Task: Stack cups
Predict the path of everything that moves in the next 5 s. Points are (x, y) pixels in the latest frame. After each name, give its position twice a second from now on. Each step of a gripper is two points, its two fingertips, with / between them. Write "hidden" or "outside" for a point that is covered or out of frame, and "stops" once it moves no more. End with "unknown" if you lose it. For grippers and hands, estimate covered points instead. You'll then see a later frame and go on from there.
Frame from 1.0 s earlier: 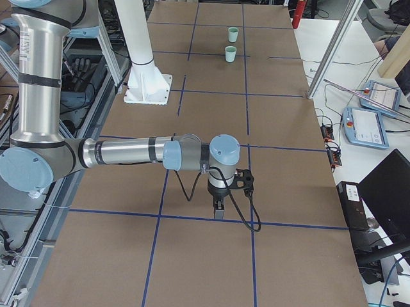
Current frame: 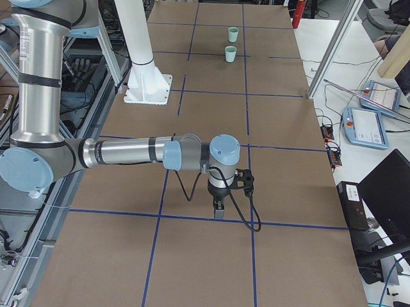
pale green cup: (233, 35) (233, 35) (233, 35) (233, 35) (233, 35) (233, 34) (235, 33) (237, 33) (238, 33) (238, 38) (237, 42)
right gripper: outside outside outside (236, 22)/(236, 19) (235, 27)/(235, 24) (234, 31)/(234, 28) (235, 30)/(235, 28) (236, 29)/(236, 27) (237, 29)/(237, 28) (237, 34)/(237, 33) (236, 38)/(236, 37)

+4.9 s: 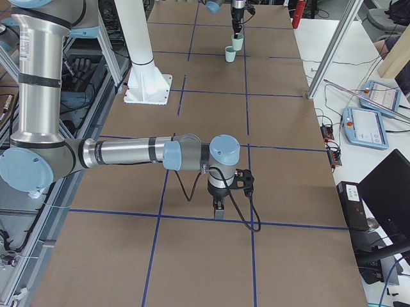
pale green cup: (238, 42) (235, 42) (233, 42) (232, 46) (231, 49) stops
right gripper: (236, 38)/(236, 37) (234, 38)/(234, 37) (232, 38)/(232, 36) (232, 39)/(232, 37) (231, 40)/(231, 37) (233, 34)/(233, 31) (236, 17)/(236, 13) outside outside outside outside

